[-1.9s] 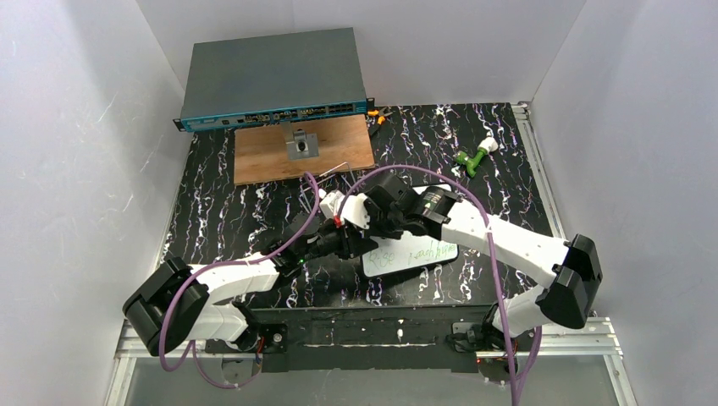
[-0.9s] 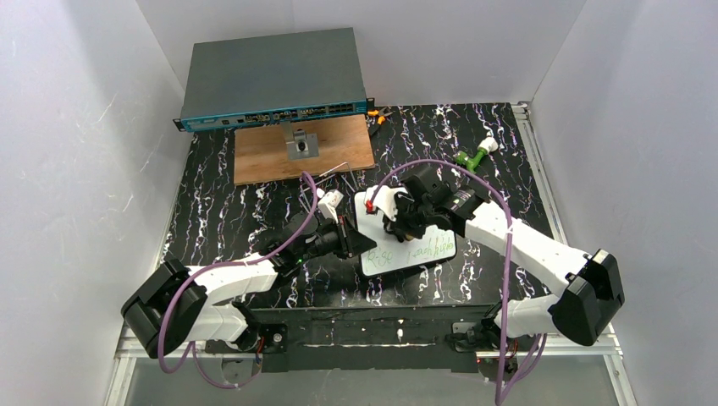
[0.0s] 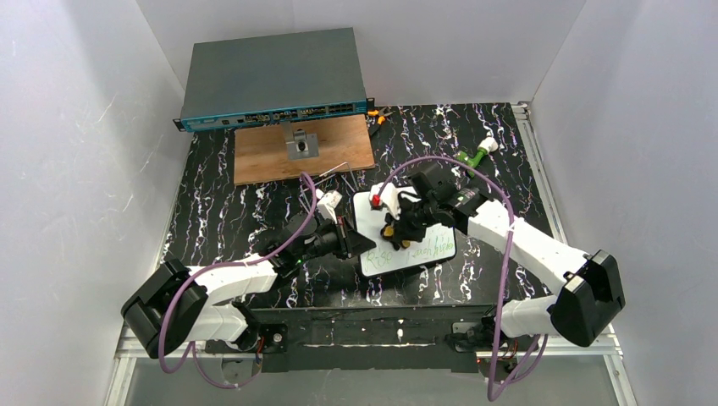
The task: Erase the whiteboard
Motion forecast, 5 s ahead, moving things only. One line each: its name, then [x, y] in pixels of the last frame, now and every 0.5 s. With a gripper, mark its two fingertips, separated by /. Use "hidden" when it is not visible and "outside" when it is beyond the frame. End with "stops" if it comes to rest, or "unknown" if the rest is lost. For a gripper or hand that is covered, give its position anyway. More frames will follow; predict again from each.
yellow and black eraser: [396, 238] [410, 217] [390, 242] [405, 233] [404, 223] [396, 227] [395, 233] [399, 238] [410, 227] [411, 215] [405, 230]
robot's right gripper: [394, 236]/[394, 236] [409, 214]/[409, 214] [387, 240]/[387, 240] [406, 230]/[406, 230] [388, 233]/[388, 233] [397, 225]/[397, 225] [402, 216]/[402, 216] [395, 243]/[395, 243] [413, 219]/[413, 219] [406, 214]/[406, 214] [401, 238]/[401, 238]

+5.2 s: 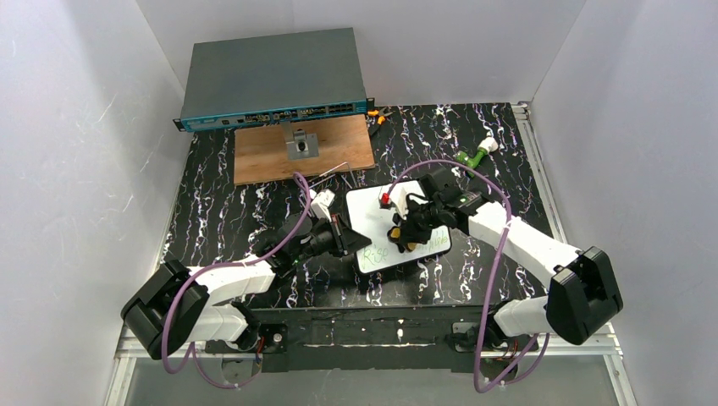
yellow and black eraser: [403, 239] [405, 233] [411, 228] [404, 236] [410, 231] [407, 236] [417, 224] [417, 229] [421, 229] [428, 223] [426, 228]
robot's right gripper: [401, 238]/[401, 238] [410, 226]/[410, 226] [406, 230]/[406, 230] [397, 241]/[397, 241] [413, 224]/[413, 224] [410, 229]/[410, 229] [407, 233]/[407, 233] [426, 212]/[426, 212] [416, 232]/[416, 232] [418, 233]/[418, 233] [433, 220]/[433, 220]

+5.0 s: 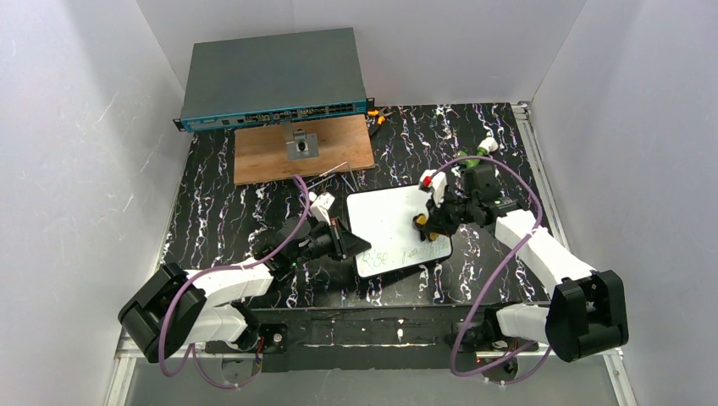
yellow and black eraser: [426, 228] [420, 236] [420, 235] [422, 229] [424, 224] [431, 214] [416, 216] [425, 215] [425, 221] [423, 226] [431, 222]
robot's right gripper: [424, 227]/[424, 227] [419, 234]/[419, 234] [434, 222]/[434, 222] [430, 223]/[430, 223] [423, 221]/[423, 221] [429, 211]/[429, 211] [411, 216]/[411, 216] [427, 210]/[427, 210] [421, 224]/[421, 224] [412, 233]/[412, 233] [431, 219]/[431, 219]

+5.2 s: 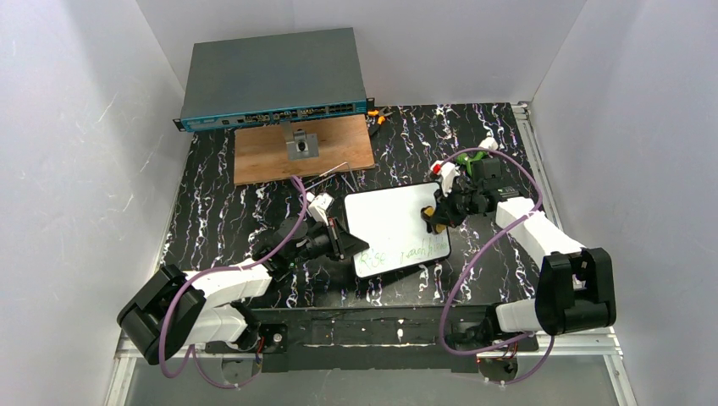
yellow and black eraser: [434, 220] [421, 231] [420, 234] [436, 223] [436, 221] [429, 224] [432, 219] [441, 211] [438, 221] [438, 220] [441, 213]
robot's right gripper: [431, 219]/[431, 219] [419, 229]/[419, 229] [418, 233]/[418, 233] [435, 221]/[435, 221] [423, 227]/[423, 227] [442, 216]/[442, 216] [429, 214]/[429, 214] [443, 207]/[443, 207] [433, 225]/[433, 225] [439, 199]/[439, 199] [439, 231]/[439, 231]

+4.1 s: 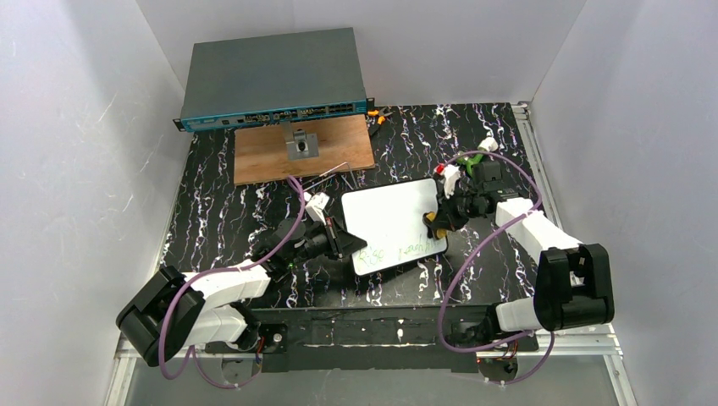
yellow and black eraser: [435, 225] [438, 218] [441, 211] [444, 204] [444, 207] [443, 210] [449, 227] [444, 227] [427, 224] [407, 224] [409, 218]
robot's right gripper: [433, 224]/[433, 224] [439, 201]/[439, 201] [439, 230]/[439, 230] [442, 205]/[442, 205] [443, 233]/[443, 233] [425, 225]/[425, 225] [444, 212]/[444, 212] [446, 239]/[446, 239] [438, 210]/[438, 210] [442, 225]/[442, 225] [397, 225]/[397, 225]

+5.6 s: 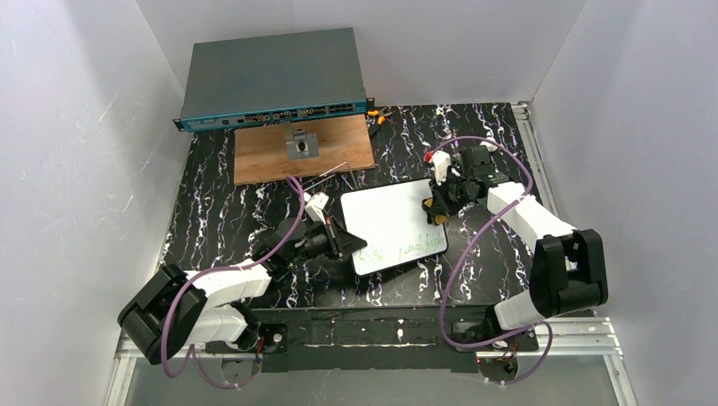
small whiteboard: [394, 227] [397, 232] [389, 228] [369, 212] [366, 211] [367, 213] [368, 214] [369, 215] stops
yellow and black eraser: [434, 212] [419, 221] [466, 219] [442, 250] [435, 254] hidden hidden [459, 234] stops
robot's left gripper: [366, 242]/[367, 242] [367, 245]/[368, 246] [358, 244]/[359, 244] [344, 232]/[346, 233] [343, 233]/[344, 234] [343, 235]/[345, 236] stops
robot's right gripper: [431, 211]/[431, 211] [418, 219]/[418, 219] [466, 218]/[466, 218] [437, 255]/[437, 254] [427, 258]/[433, 246] [424, 264]/[432, 249] [432, 241]/[444, 229] [443, 240]/[459, 231] [444, 240]/[462, 227] [444, 223]/[464, 208] [445, 227]/[459, 217]

